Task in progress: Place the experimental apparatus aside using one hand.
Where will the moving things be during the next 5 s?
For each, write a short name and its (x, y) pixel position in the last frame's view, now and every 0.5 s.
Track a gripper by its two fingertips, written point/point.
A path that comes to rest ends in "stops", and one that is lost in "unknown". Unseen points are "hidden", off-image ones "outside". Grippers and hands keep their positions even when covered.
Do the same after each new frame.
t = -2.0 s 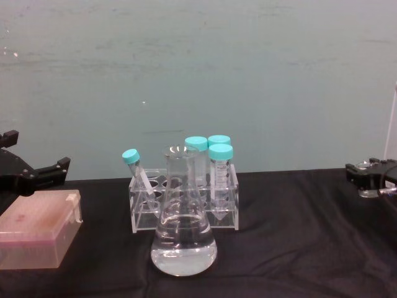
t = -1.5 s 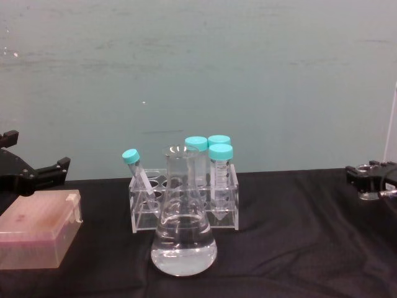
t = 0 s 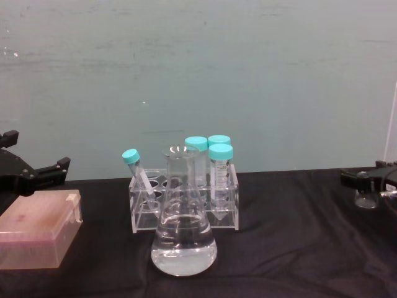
robot's right gripper: (344, 173)/(377, 165) (341, 174)/(382, 164) (336, 158)/(378, 144) (320, 138)/(362, 119) (299, 134)/(338, 112) (269, 148)/(304, 119) (250, 160)/(280, 130) (237, 166)/(261, 136) (223, 171)/(243, 141) (210, 176)/(229, 146) (196, 175)/(216, 146)

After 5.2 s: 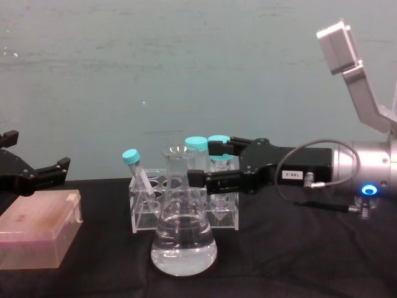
conical glass flask with clear liquid: (184, 216) (184, 216) (184, 216) (184, 216) (184, 216) (184, 216) (184, 216) (184, 216) (184, 216) (185, 216) (191, 211)
robot's right gripper: (190, 176)/(210, 147) (180, 175)/(201, 147) (170, 179)/(191, 150) (163, 179)/(185, 150) (158, 181)/(179, 152) (155, 184)/(177, 155) (155, 184)/(177, 155) (155, 184)/(177, 156) (158, 178)/(172, 160) (160, 175)/(171, 162) (165, 173)/(175, 159)

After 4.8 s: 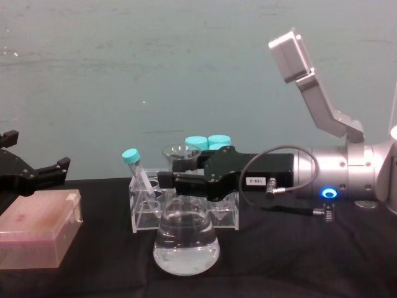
conical glass flask with clear liquid: (185, 215) (205, 203) (229, 189) (270, 176) (315, 167) (350, 166) (370, 170) (379, 173) (385, 175) (389, 177) (388, 178)
robot's right gripper: (161, 176)/(171, 163) (173, 164)/(184, 151) (203, 148)/(215, 137) (252, 130)/(265, 121) (298, 124)/(314, 116) (335, 125)/(353, 118) (356, 130)/(376, 122) (367, 132)/(387, 125) (372, 134)/(393, 128) (377, 135)/outside (377, 136)/outside

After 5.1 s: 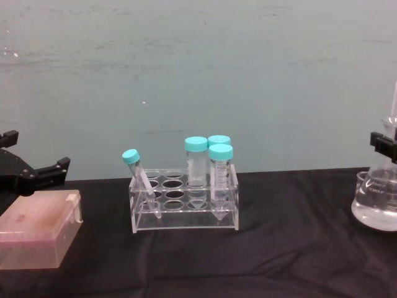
conical glass flask with clear liquid: (388, 179) (384, 180) (380, 181) (380, 181) (380, 181) (379, 184) stops
robot's right gripper: (377, 137)/(396, 133) (372, 139)/(392, 135) (370, 139)/(390, 136) (370, 140)/(390, 137) (370, 139)/(390, 136) (365, 139)/(394, 135) (359, 141)/outside (358, 141)/outside (362, 125)/outside (357, 104)/outside (352, 104)/(396, 86)

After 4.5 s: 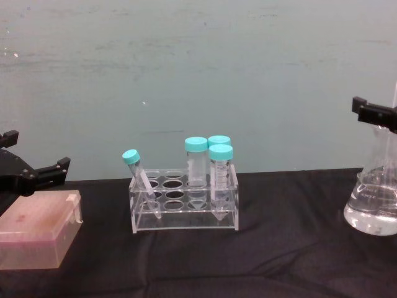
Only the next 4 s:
robot's right gripper: (357, 104)/outside (352, 104)/(396, 86) (386, 146)/outside outside stops

